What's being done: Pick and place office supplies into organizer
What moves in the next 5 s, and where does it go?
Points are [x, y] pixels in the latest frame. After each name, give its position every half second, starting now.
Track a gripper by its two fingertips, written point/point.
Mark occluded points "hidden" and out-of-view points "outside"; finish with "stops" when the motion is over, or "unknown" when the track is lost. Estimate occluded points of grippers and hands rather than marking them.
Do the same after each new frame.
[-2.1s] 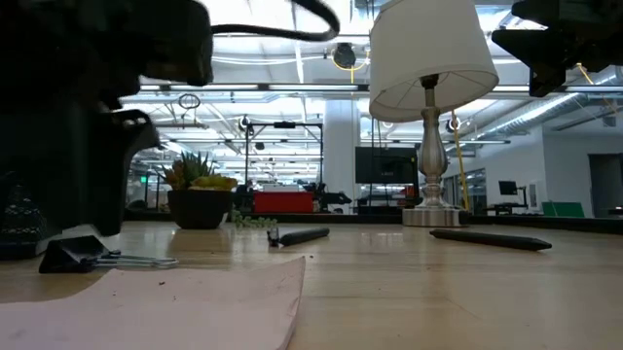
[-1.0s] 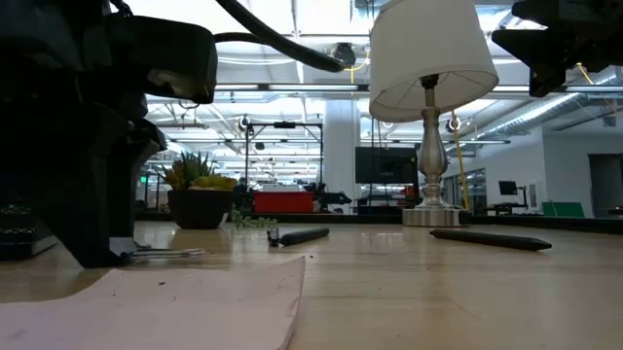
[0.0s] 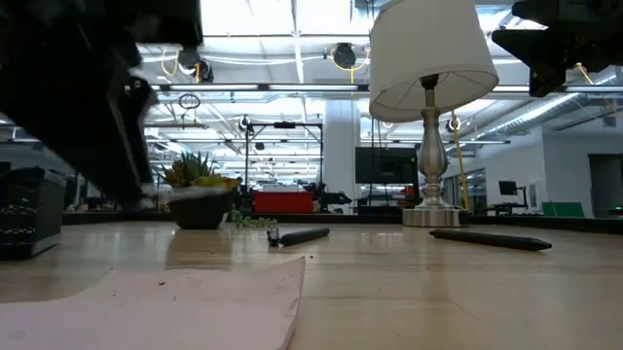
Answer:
black binder clip: [165, 197] [76, 77] hidden hidden hidden hidden hidden hidden hidden hidden hidden
robot's left gripper: [150, 193]/[136, 194] [98, 84]/[64, 68] outside outside outside outside outside outside outside outside outside

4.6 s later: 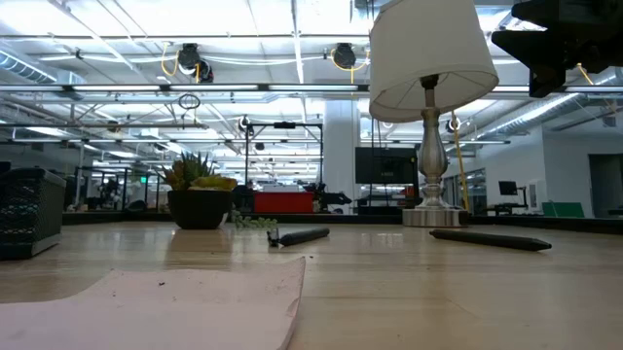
robot's left gripper: outside outside outside outside outside [212, 25]/outside [290, 46]/[313, 8] [280, 147]/[311, 122] [260, 215]/[297, 201] [251, 233]/[288, 221] [237, 229]/[274, 225]

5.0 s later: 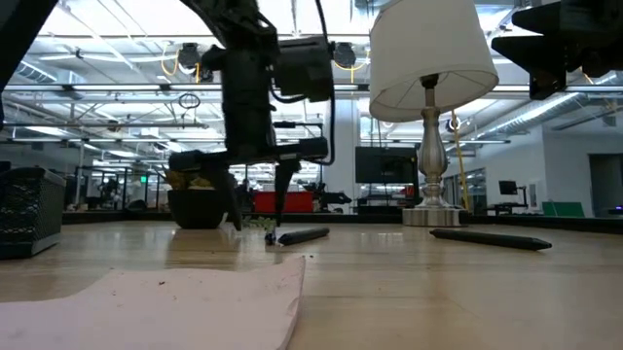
black pen: [271, 236] [263, 236] [255, 235] [254, 235] [256, 235] [254, 235] [257, 191] [195, 96] [131, 11] hidden hidden
robot's left gripper: [237, 229]/[274, 225] [249, 228]/[286, 226] [247, 236]/[285, 235] [254, 237]/[271, 237] [259, 237]/[269, 237] [261, 232]/[269, 231] [272, 188]/[280, 187] [255, 93]/[262, 90] outside outside outside

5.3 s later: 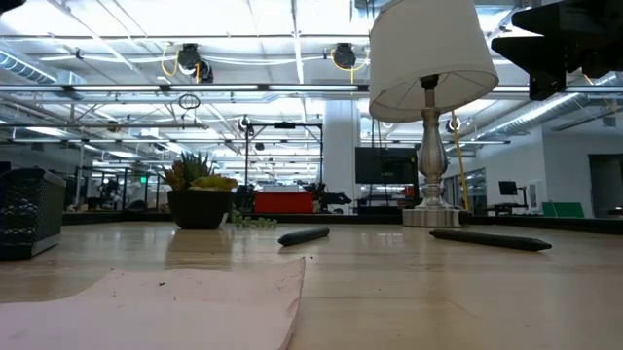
robot's left gripper: outside outside outside outside outside outside [204, 67]/[211, 25] [243, 99]/[257, 61] [299, 140]/[327, 113] [303, 191]/[336, 180] [300, 217]/[333, 212]

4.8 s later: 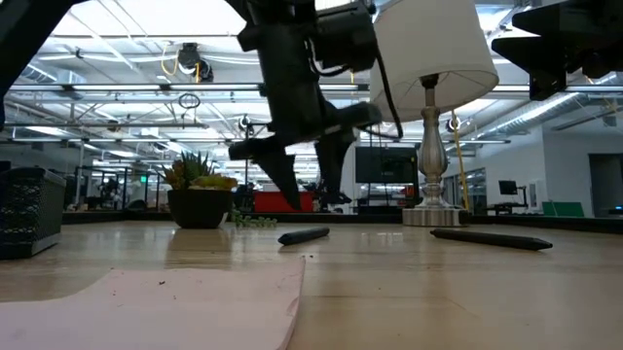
black pen: [304, 236] [304, 236] [304, 236] [301, 236] [288, 235] [281, 221] [256, 159] [122, 74] [16, 6] hidden hidden
robot's left gripper: [299, 207]/[332, 201] [312, 229]/[344, 225] [302, 231]/[332, 231] [299, 236]/[326, 237] [304, 238]/[313, 238] [302, 231]/[308, 232] [314, 148]/[319, 147] [275, 37]/[278, 32] outside outside outside

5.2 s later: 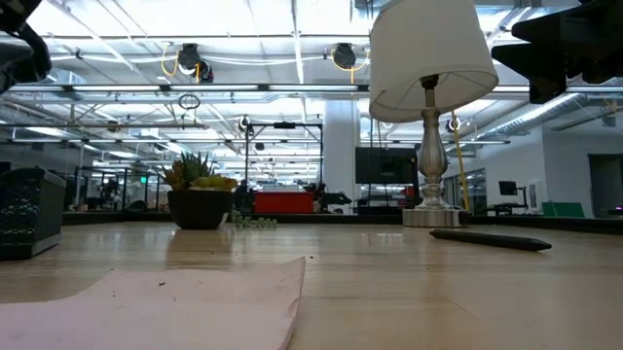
robot's left gripper: outside outside outside outside outside outside outside outside [144, 61]/outside [80, 117]/[23, 83] [55, 84]/[18, 49]

